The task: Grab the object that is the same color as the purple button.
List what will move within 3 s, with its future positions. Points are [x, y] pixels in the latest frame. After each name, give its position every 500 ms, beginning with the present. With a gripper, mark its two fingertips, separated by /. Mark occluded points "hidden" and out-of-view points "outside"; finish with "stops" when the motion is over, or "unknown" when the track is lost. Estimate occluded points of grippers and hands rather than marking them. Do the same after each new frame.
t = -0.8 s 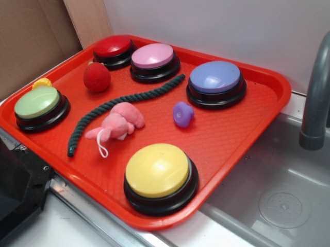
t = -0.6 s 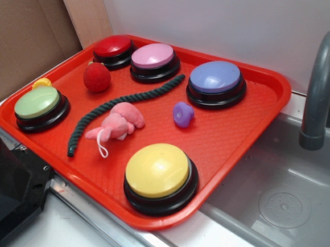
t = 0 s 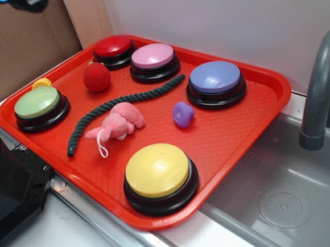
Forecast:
purple rubber duck: [183, 114] [183, 114] [183, 114] [183, 114] [183, 114] [177, 106] [143, 72]
robot's right gripper: [13, 2]/[40, 7] [94, 33]/[127, 36] [154, 73]/[188, 82] [179, 98]/[212, 112] [177, 108]/[210, 123] [178, 110]/[202, 120] [143, 74]/[167, 80]

